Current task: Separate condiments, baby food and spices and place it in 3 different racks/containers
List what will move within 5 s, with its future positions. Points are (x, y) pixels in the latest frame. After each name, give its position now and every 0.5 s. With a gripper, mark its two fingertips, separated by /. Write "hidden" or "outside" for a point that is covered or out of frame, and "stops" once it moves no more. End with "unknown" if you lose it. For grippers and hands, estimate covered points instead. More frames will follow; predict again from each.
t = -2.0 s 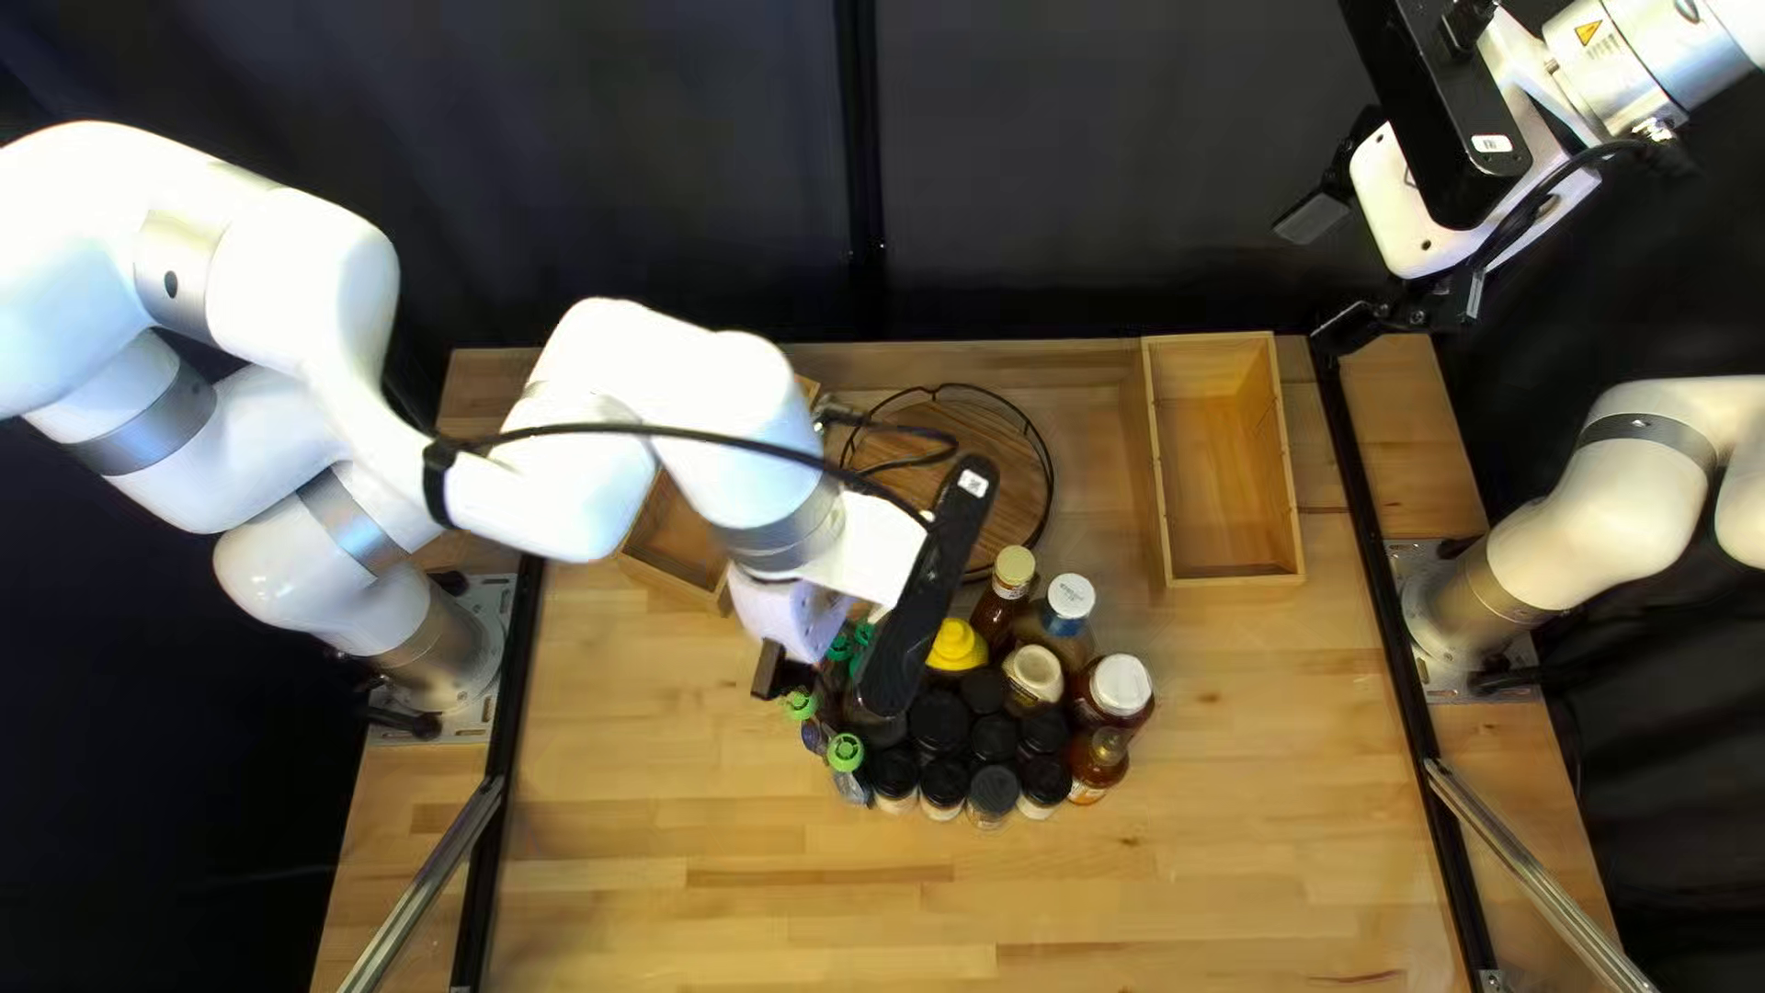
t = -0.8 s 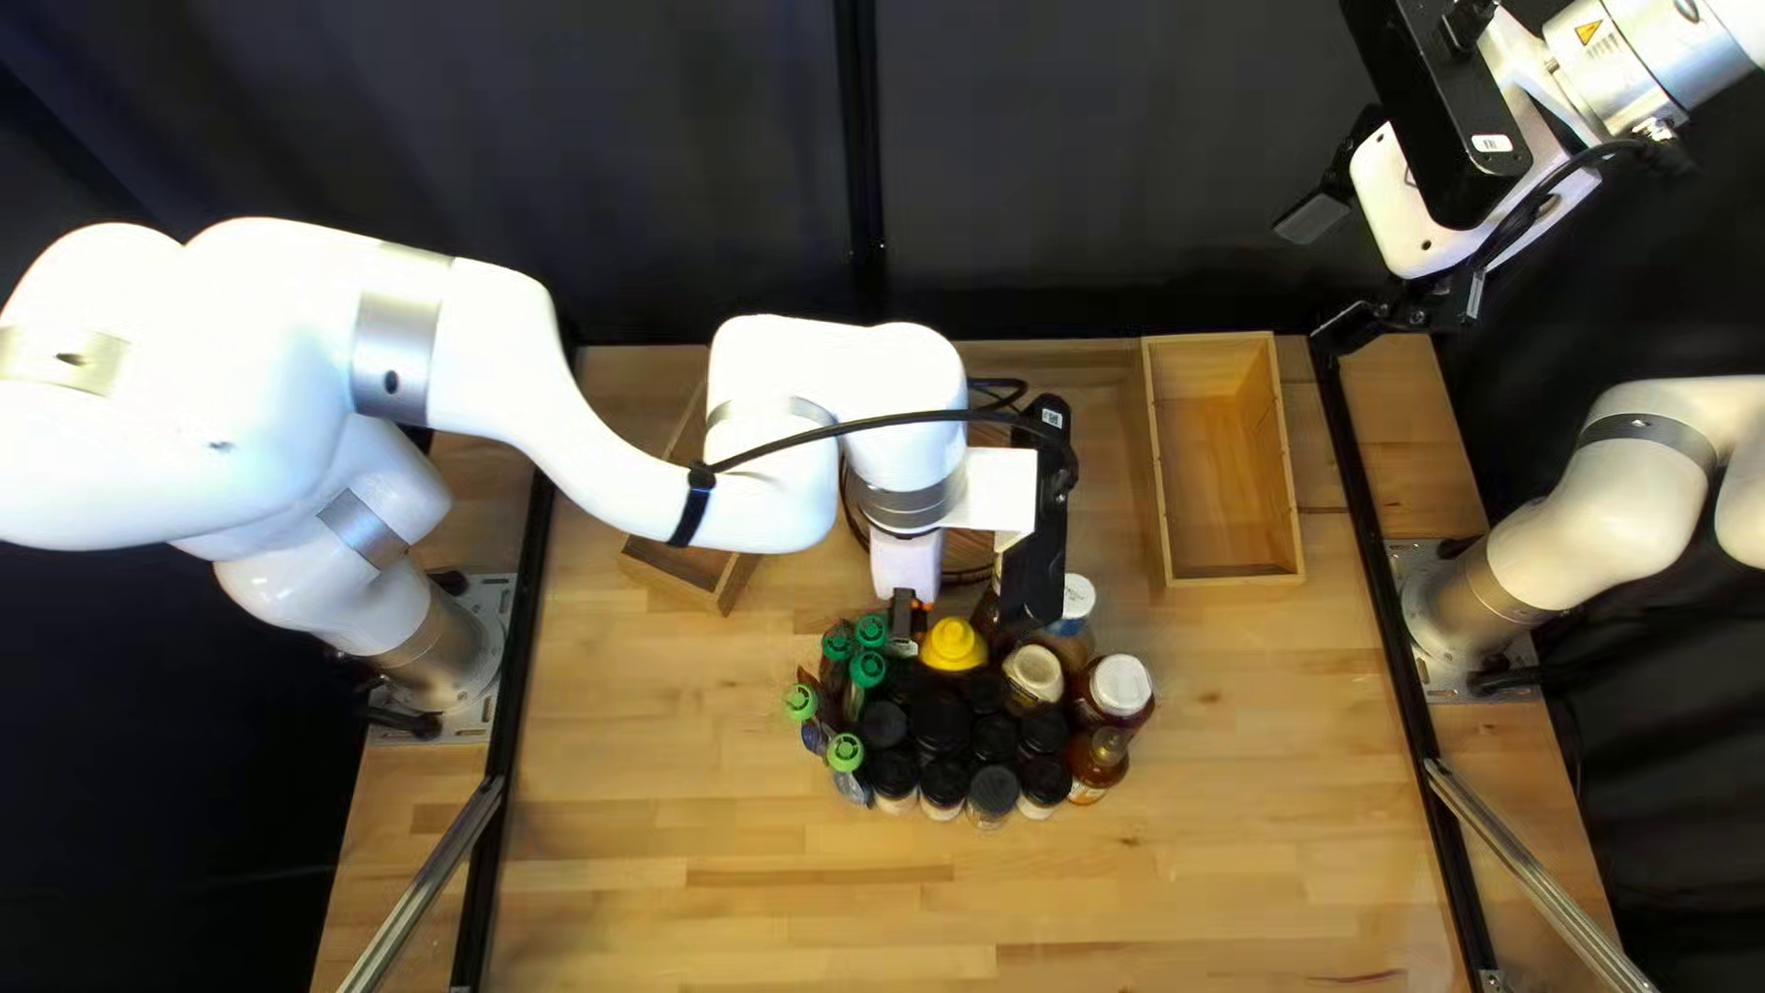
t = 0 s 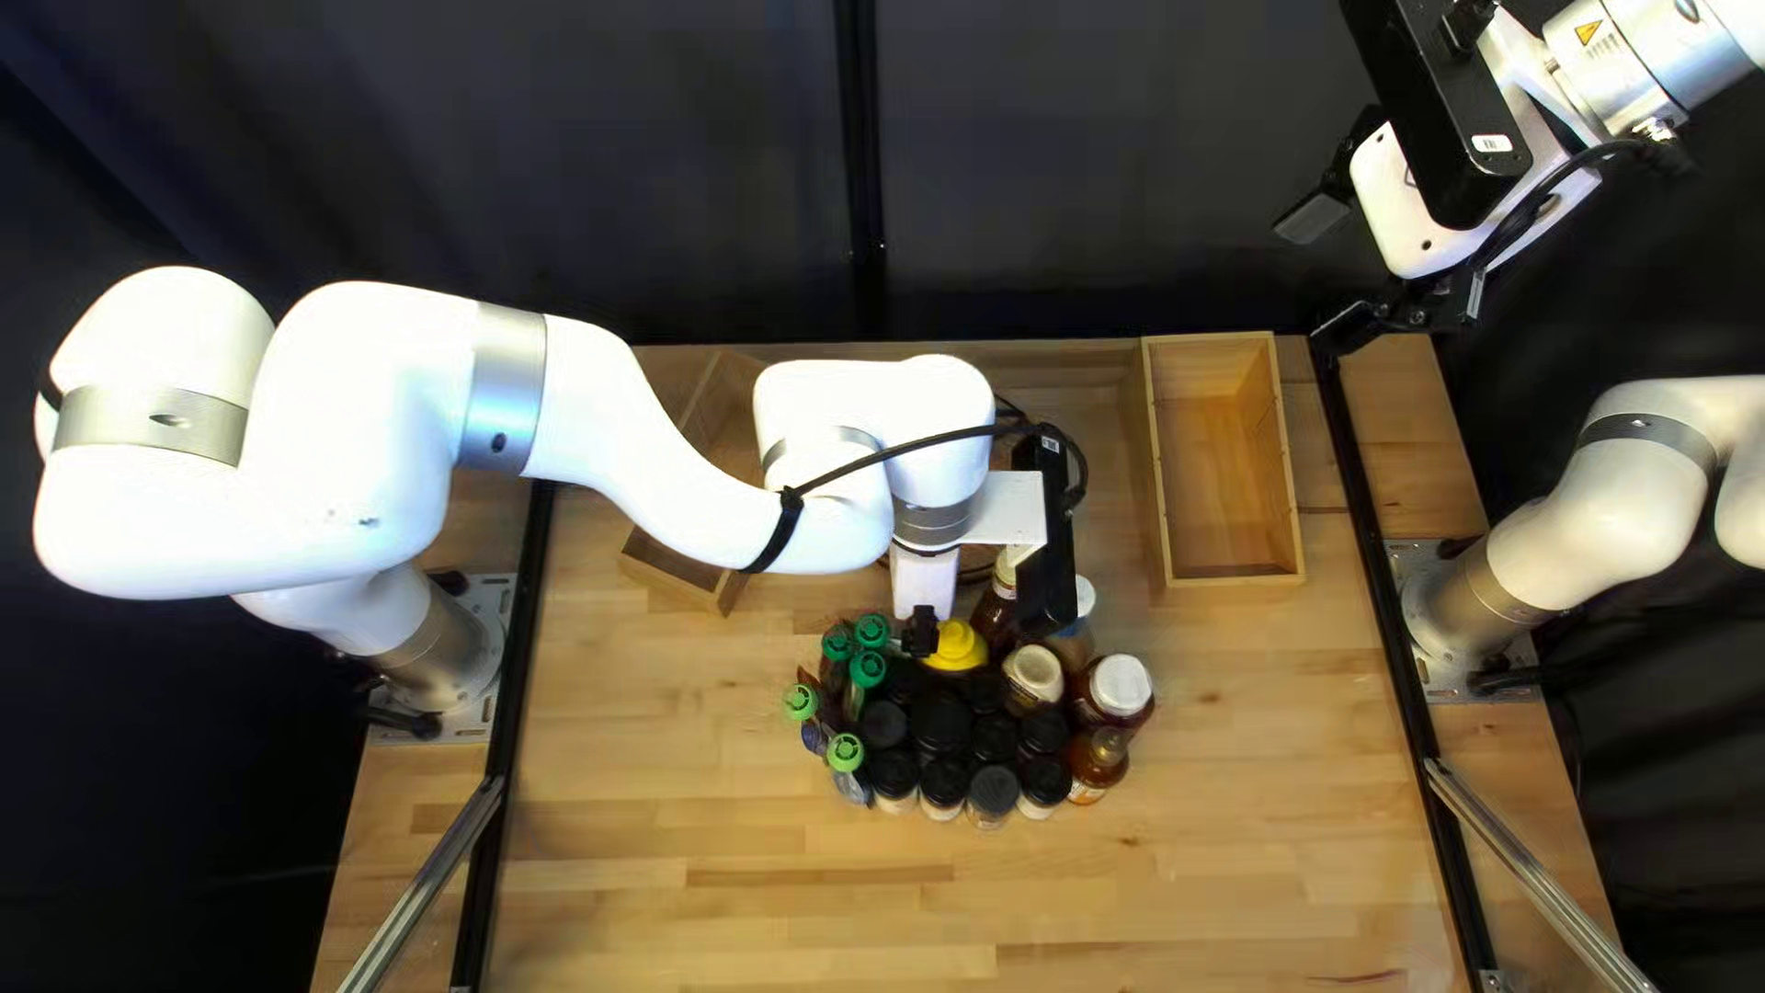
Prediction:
baby food pouch with orange cap: (916, 629) (916, 629) (924, 634) (882, 509) (800, 405) (751, 403) (747, 429) (743, 454) (713, 494) stops
robot's left gripper: (920, 552)/(921, 636) (921, 601)/(921, 601) (922, 586)/(922, 586) (886, 446)/(886, 446) (777, 357)/(777, 357) (733, 351)/(733, 351) (728, 359)/(729, 362) (721, 327)/(749, 404) (764, 370)/(781, 457) (857, 491)/(860, 590) (874, 550)/(918, 646)

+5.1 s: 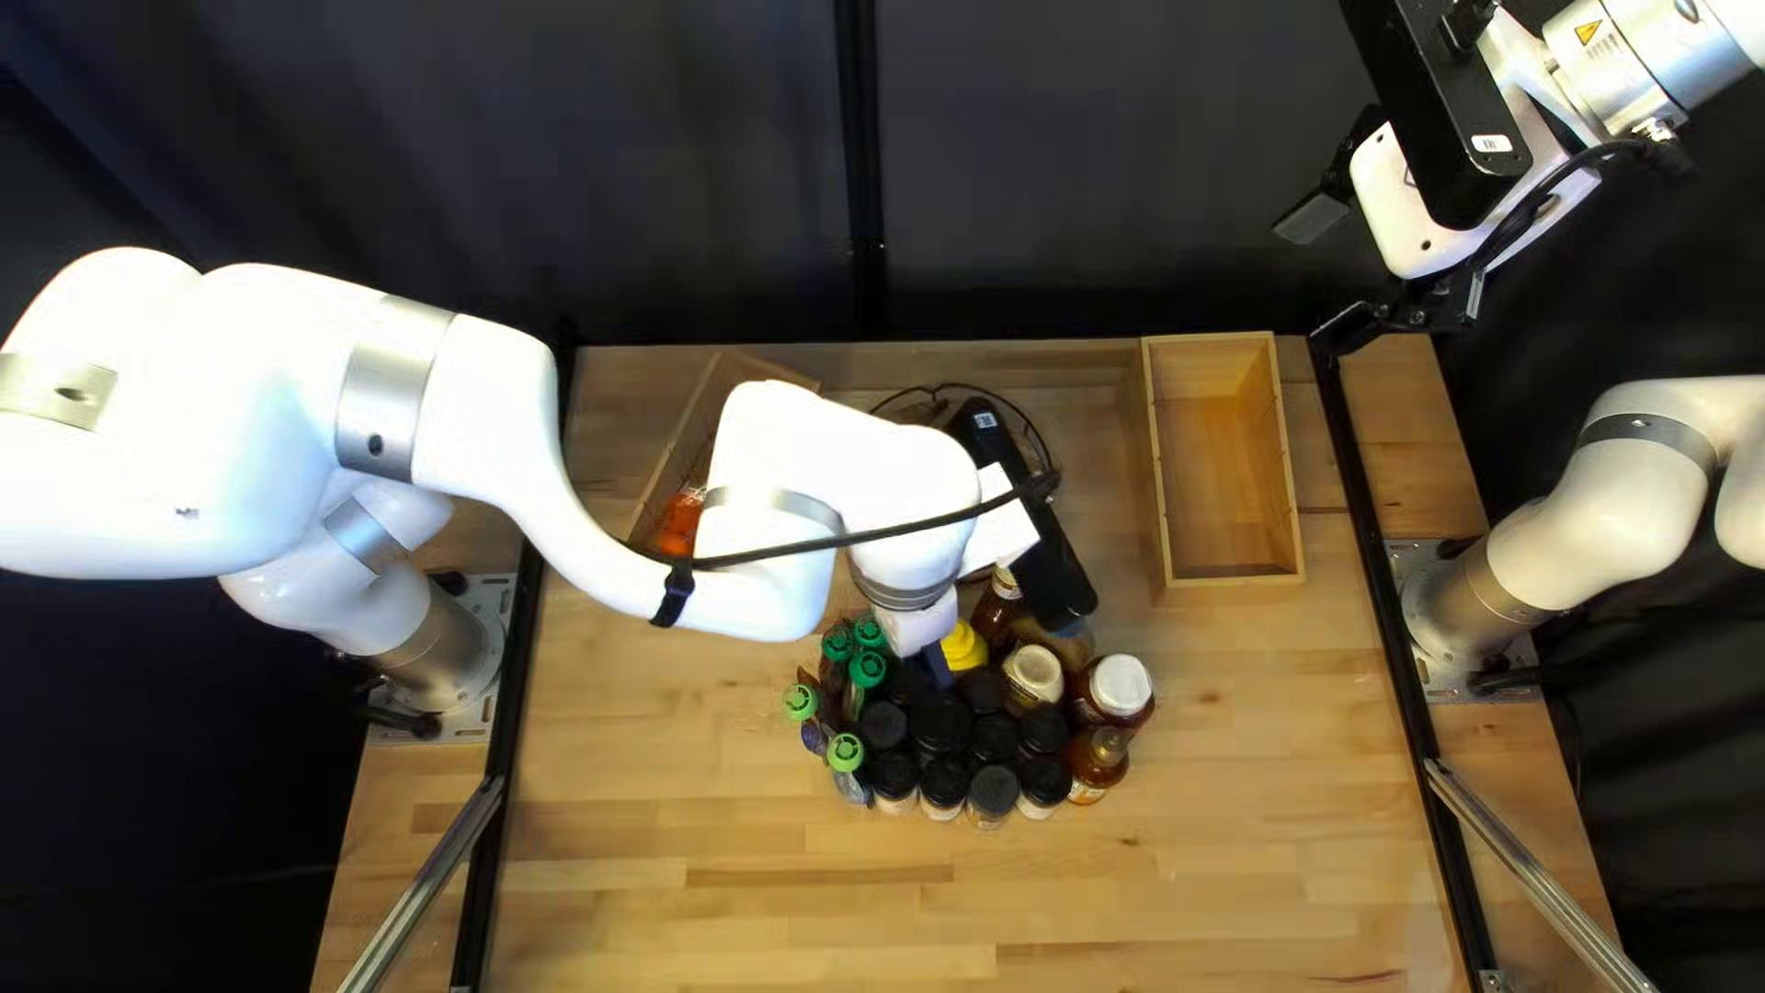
green baby food pouch with green cap: (880, 659) (880, 659) (874, 657) (852, 596) (822, 466) (767, 413) (738, 386) (751, 400) (751, 401) hidden hidden
robot's left gripper: (871, 553)/(917, 647) (857, 565)/(907, 650) (880, 618)/(882, 623) (877, 582)/(880, 588) (792, 390)/(800, 410) (727, 341)/(728, 343) (731, 325)/(737, 332) (713, 310)/(775, 376) (735, 356)/(782, 439) (817, 503)/(802, 602) (875, 580)/(847, 678)

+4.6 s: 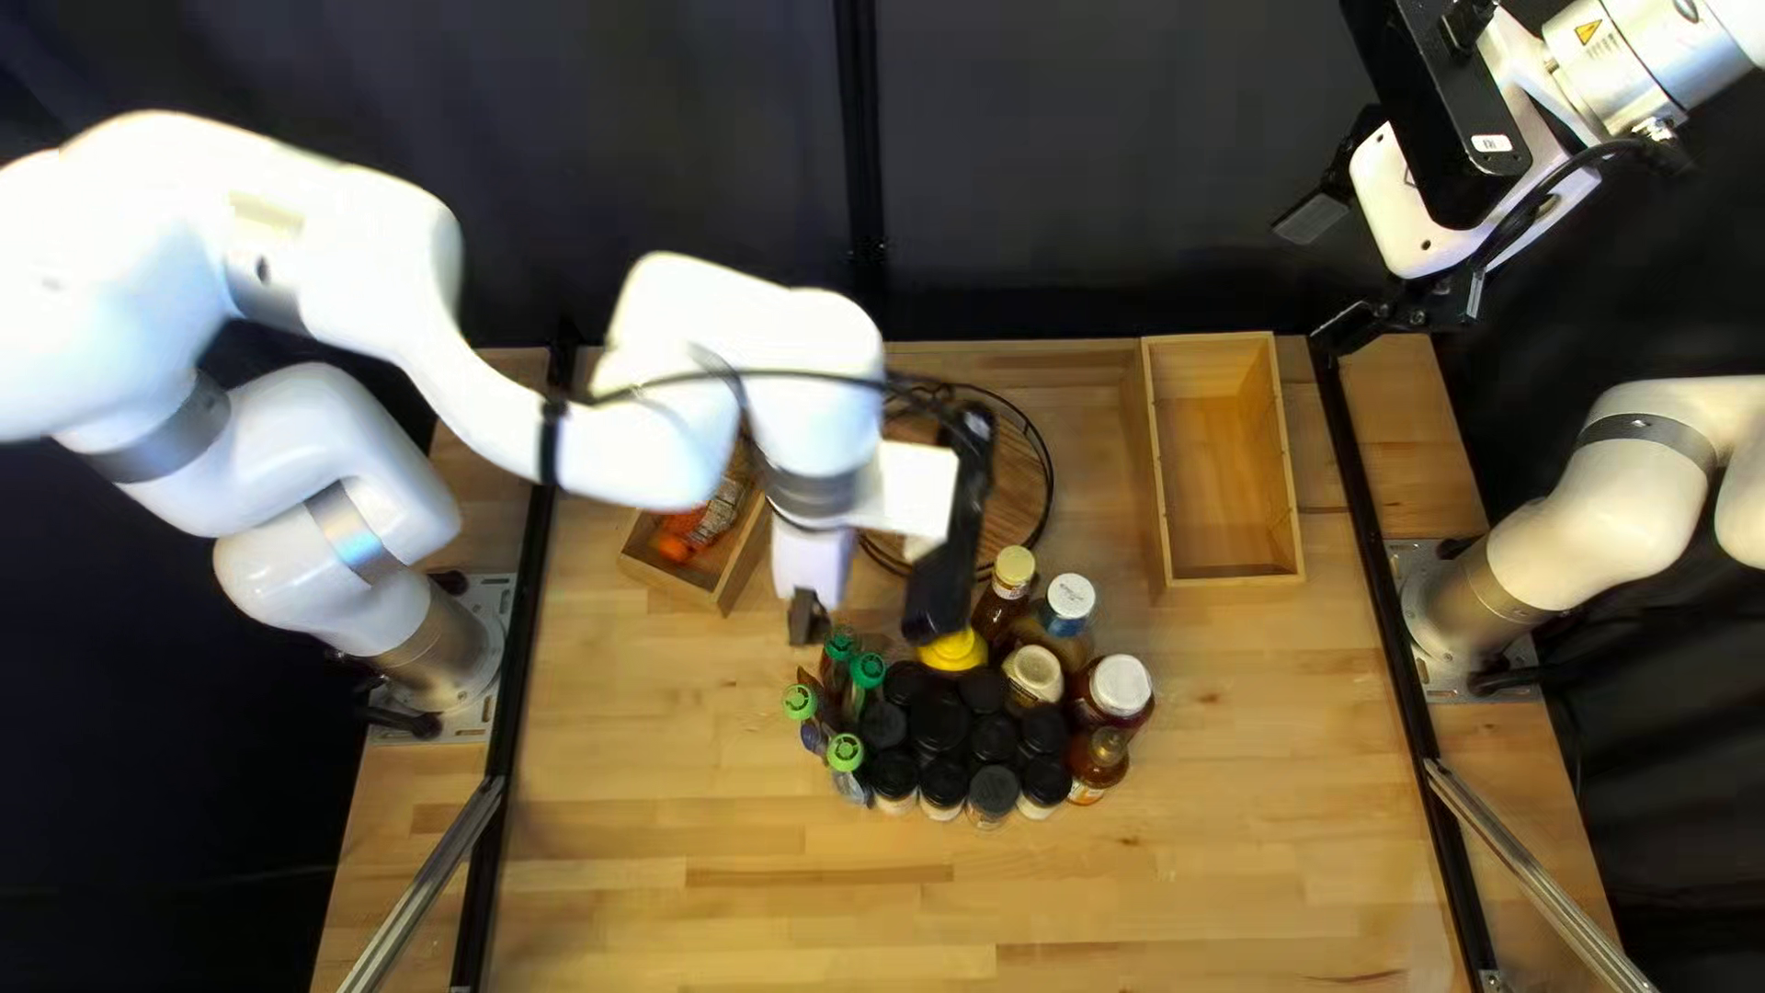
green and silver baby food pouch with green cap: (869, 698) (869, 698) (869, 698) (879, 680) (896, 651) (818, 516) (719, 451) (704, 450) (715, 455) (702, 494) (687, 546)
robot's left gripper: (836, 530)/(813, 628) (878, 589)/(850, 686) (883, 614)/(863, 689) (868, 658)/(866, 665) (899, 593)/(898, 594) (813, 441)/(812, 444) (712, 404)/(712, 404) (693, 392)/(692, 400) (701, 393)/(701, 400) (742, 354)/(753, 444) (784, 399)/(785, 493)

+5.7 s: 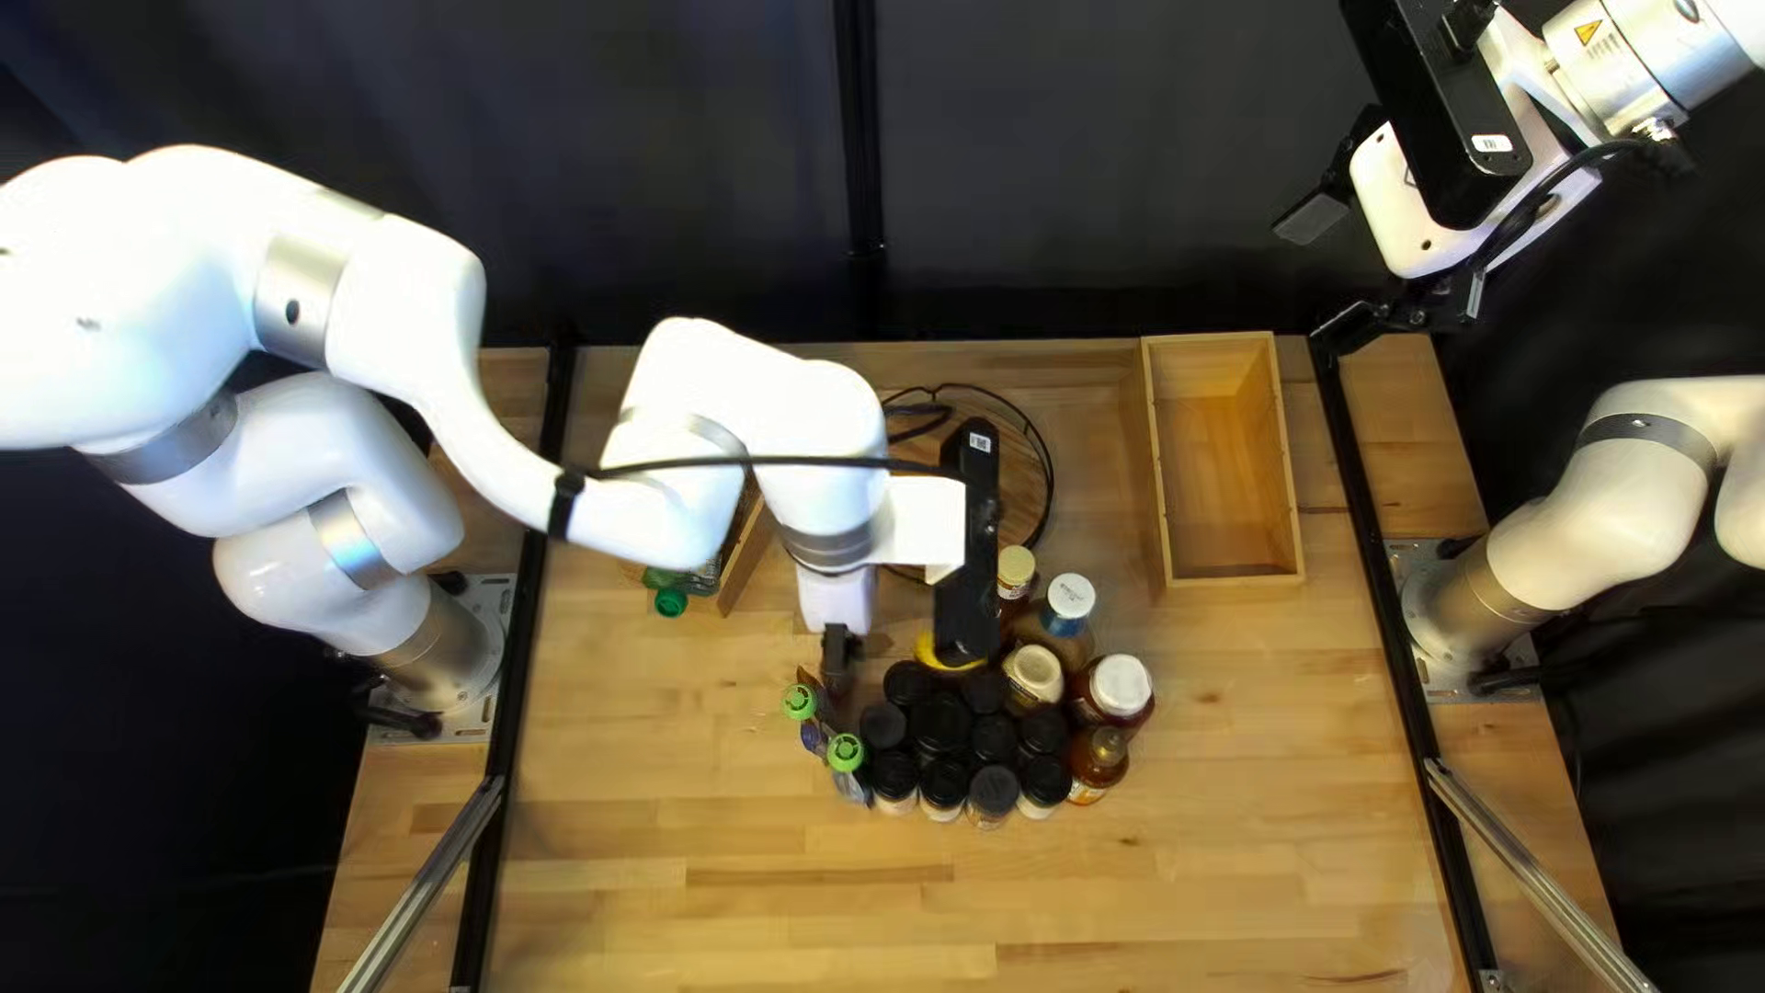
red baby food pouch with green cap: (838, 679) (838, 679) (841, 681) (846, 673) (849, 667) hidden (689, 543) (705, 522) (741, 550) (780, 624) (778, 634)
robot's left gripper: (851, 544)/(845, 646) (838, 576)/(882, 669) (815, 595)/(869, 676) (844, 648)/(844, 648) (835, 579)/(835, 579) (741, 485)/(741, 485) (673, 514)/(673, 514) (673, 487)/(699, 501) (703, 414)/(786, 457) (706, 413)/(786, 467) (733, 533)/(746, 628)

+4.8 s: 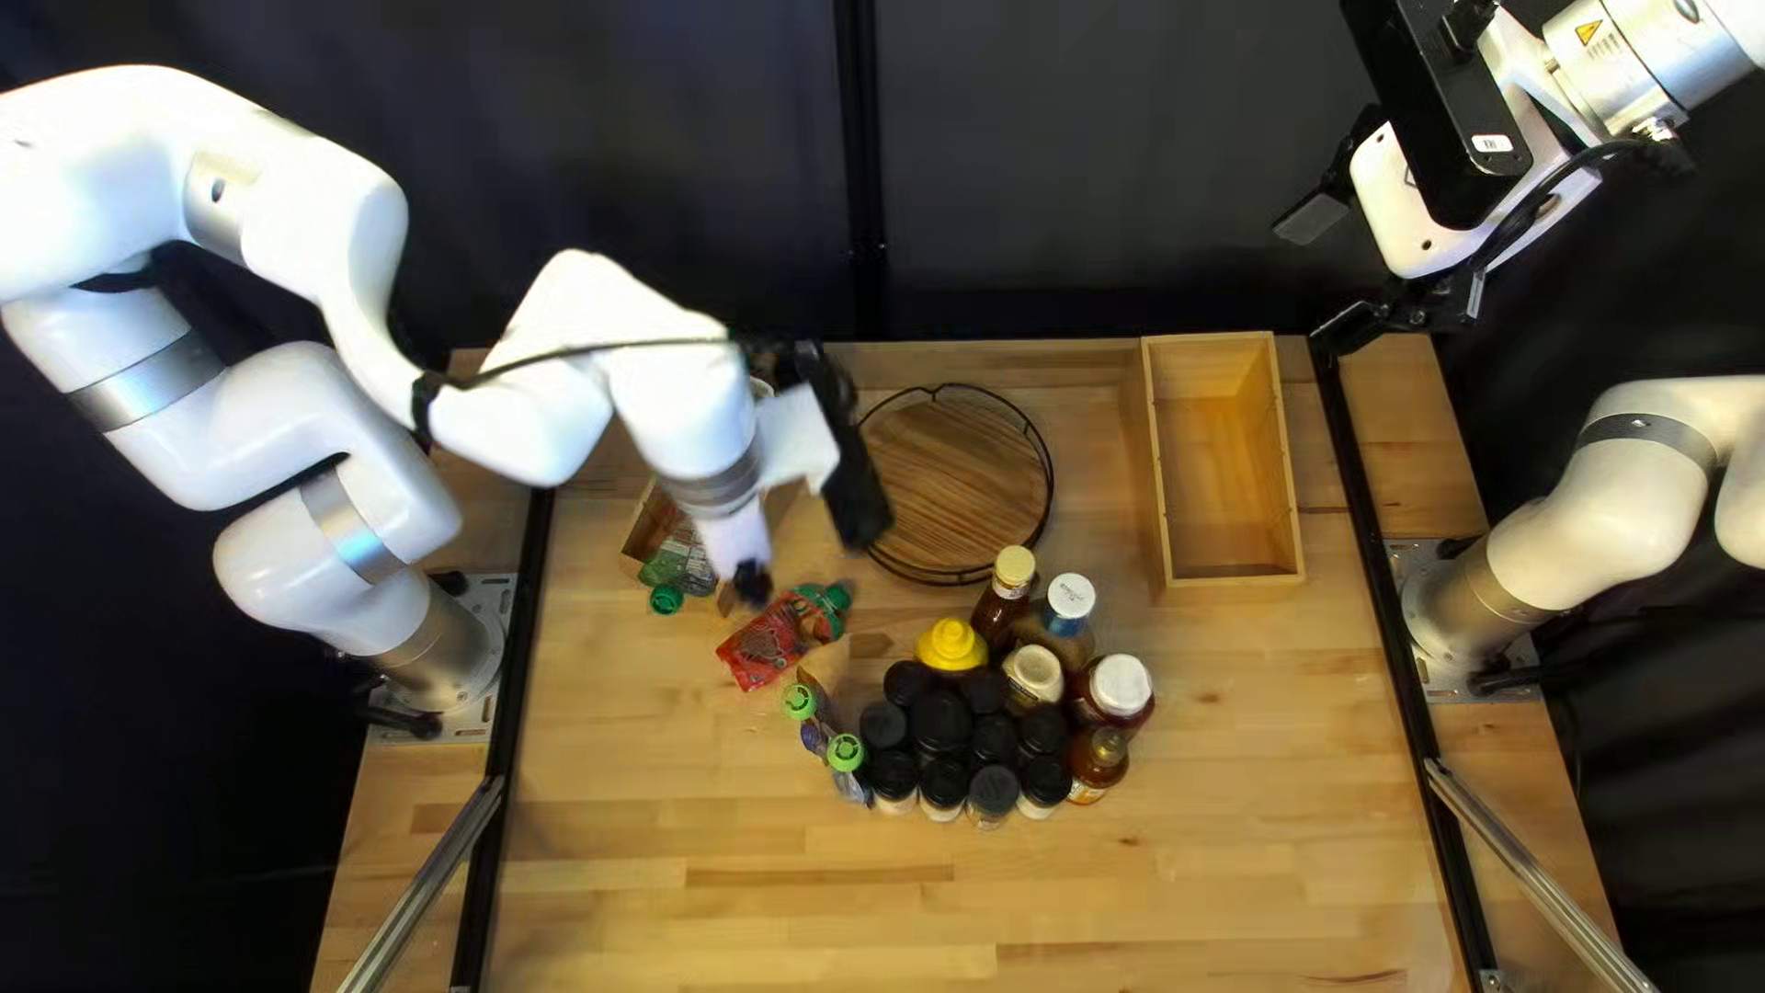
purple baby food pouch with lime cap: (813, 714) (813, 714) (813, 714) hidden hidden (813, 714) (808, 718) (784, 669) (752, 593) (720, 518) (726, 478)
robot's left gripper: (721, 496)/(754, 584) (746, 582)/(722, 679) (750, 611)/(722, 702) (750, 618)/(719, 706) (754, 604)/(740, 695) (772, 619)/(760, 720) (793, 682)/(791, 691) (782, 678)/(782, 678) (735, 563)/(735, 563) (693, 442)/(693, 442) (701, 411)/(701, 411)

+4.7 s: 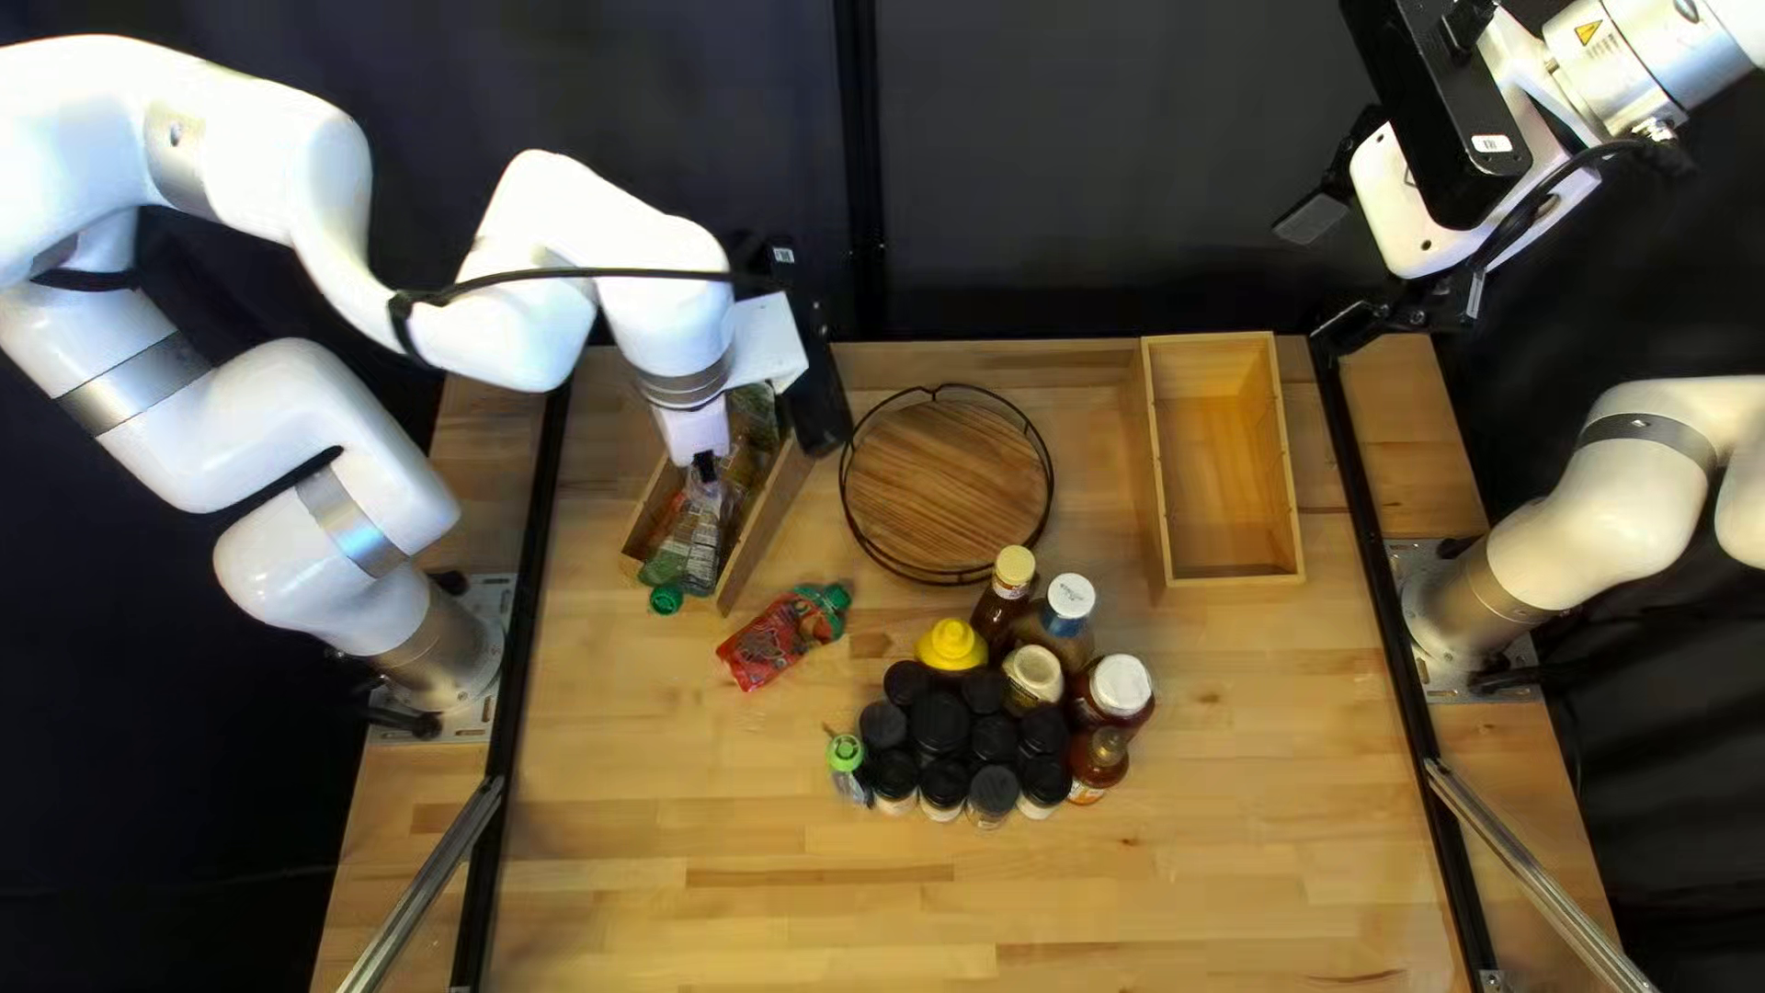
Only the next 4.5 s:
purple baby food pouch with lime cap: (709, 491) (735, 471) (750, 455) (753, 450) (753, 450) (753, 450) (753, 450) (753, 450) hidden hidden
blue baby food pouch with lime cap: (849, 770) (849, 770) (849, 770) (849, 770) (849, 770) (849, 770) hidden (783, 695) (744, 606) (705, 518)
robot's left gripper: (690, 430)/(690, 430) (699, 368)/(736, 434) (718, 368)/(759, 451) (777, 529)/(752, 628) (853, 663)/(803, 760) (848, 740)/(845, 745) (840, 746)/(840, 746) (767, 613)/(767, 613) (719, 503)/(719, 503) (710, 461)/(710, 461)

